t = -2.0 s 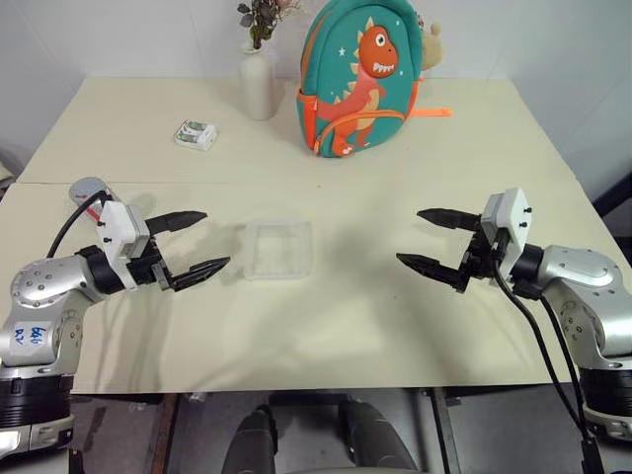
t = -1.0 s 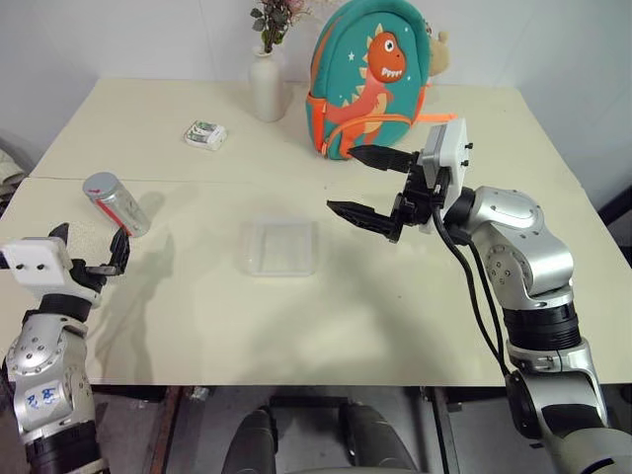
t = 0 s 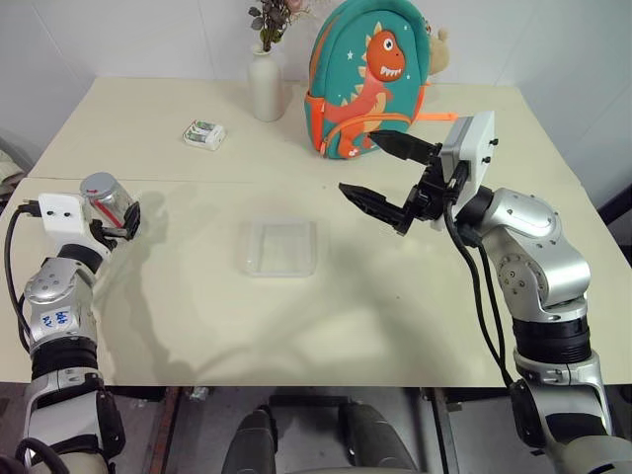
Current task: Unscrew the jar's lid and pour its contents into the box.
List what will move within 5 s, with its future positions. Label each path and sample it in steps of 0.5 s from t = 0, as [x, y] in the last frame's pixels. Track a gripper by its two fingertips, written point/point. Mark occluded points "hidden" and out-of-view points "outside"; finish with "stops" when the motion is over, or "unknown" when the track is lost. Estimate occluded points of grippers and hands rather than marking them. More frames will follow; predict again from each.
silver jar with red stripe: [117, 205] [116, 203] [164, 190] [267, 209] [295, 223] [298, 229] [303, 237] [307, 252] [306, 250] [306, 238] [306, 227]
gray lid with red mark: [99, 186] [103, 183] [149, 168] [260, 183] [293, 198] [298, 203] [303, 211] [310, 229] [309, 229] [308, 216] [306, 203]
left gripper: [86, 200]/[137, 201] [93, 196]/[134, 199] [148, 182]/[185, 193] [259, 200]/[284, 218] [290, 211]/[310, 235] [293, 216]/[313, 241] [297, 223]/[317, 251] [303, 235]/[317, 266] [301, 233]/[315, 265] [300, 223]/[316, 252] [298, 212]/[316, 240]
right gripper: [367, 134]/[339, 185] [373, 131]/[343, 181] [373, 137]/[343, 184] [320, 156]/[290, 196] [297, 171]/[271, 209] [297, 180]/[280, 214] [297, 190]/[293, 225] [301, 207]/[305, 245] [305, 201]/[309, 244] [296, 190]/[293, 235] [287, 179]/[276, 226]

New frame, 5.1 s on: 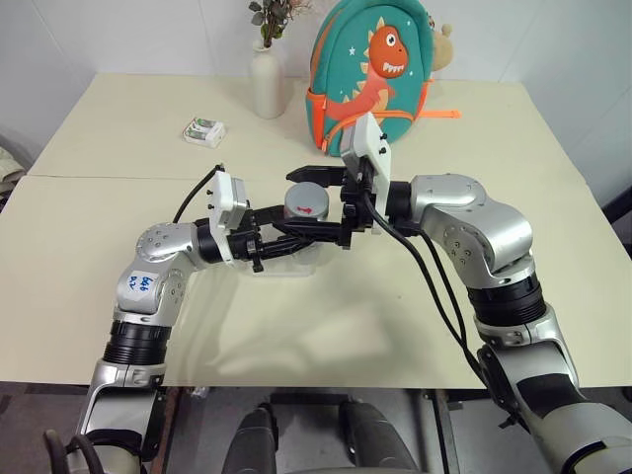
gray lid with red mark: [306, 200] [306, 197] [298, 193] [297, 193] [300, 191] stops
right gripper: [285, 177]/[273, 224] [303, 163]/[286, 208] [337, 159]/[324, 201] [309, 160]/[297, 203] [304, 160]/[290, 203] [302, 161]/[285, 204] [310, 164]/[296, 207] [325, 162]/[311, 204] [325, 169]/[313, 213] [325, 176]/[315, 221] [315, 173]/[303, 218]

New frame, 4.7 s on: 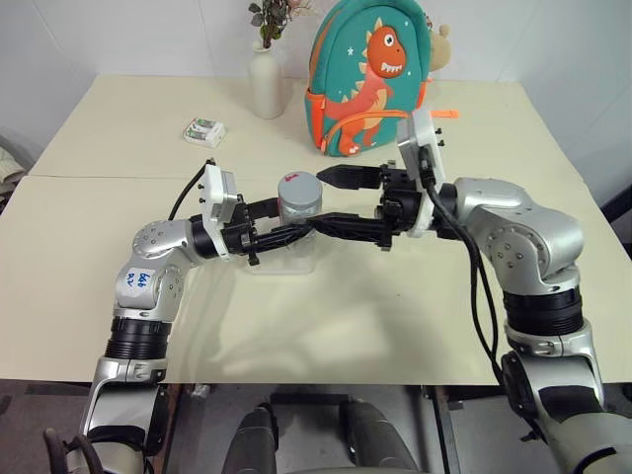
silver jar with red stripe: [300, 215] [300, 215] [300, 215] [300, 214] [300, 214] [300, 214] [300, 215] [297, 216] [294, 218] [292, 210] [268, 190]
gray lid with red mark: [300, 189] [300, 188] [300, 188] [300, 188] [300, 188] [300, 188] [309, 184] [350, 168] [392, 152] [398, 228] [388, 243]
left gripper: [292, 202]/[314, 227] [292, 202]/[314, 226] [292, 202]/[314, 226] [292, 201]/[314, 225] [292, 201]/[314, 226] [292, 201]/[314, 226] [292, 202]/[314, 226] [289, 203]/[311, 227] [286, 203]/[308, 227] [284, 196]/[306, 220] [257, 177]/[283, 198]
right gripper: [316, 175]/[305, 221] [314, 171]/[302, 216] [312, 168]/[299, 211] [312, 165]/[299, 208] [311, 165]/[301, 209] [304, 164]/[295, 208] [306, 160]/[294, 201] [351, 151]/[334, 181] [395, 141]/[374, 160] [398, 219]/[382, 232] [402, 199]/[381, 232]

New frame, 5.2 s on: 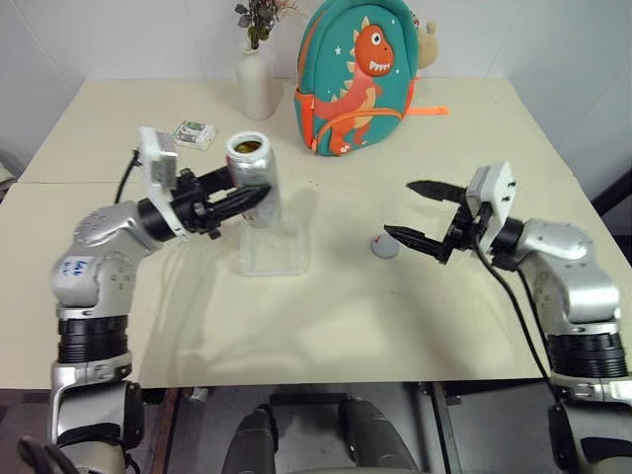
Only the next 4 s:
silver jar with red stripe: [256, 181] [205, 190] [208, 172] [246, 173] [257, 166] [189, 153] [144, 186] [143, 197] [139, 201]
small brown pellet: hidden hidden hidden [275, 215] [290, 233] stops
left gripper: [244, 169]/[272, 188] [199, 177]/[222, 195] [213, 170]/[220, 150] [245, 174]/[264, 167] [255, 167]/[276, 163] [175, 150]/[205, 154] [122, 176]/[157, 179] [121, 188]/[158, 191] [113, 216]/[158, 222]
right gripper: [406, 185]/[383, 227] [384, 179]/[370, 228] [376, 187]/[363, 236] [374, 181]/[356, 225] [377, 173]/[355, 216] [376, 174]/[355, 216] [368, 174]/[348, 217] stops

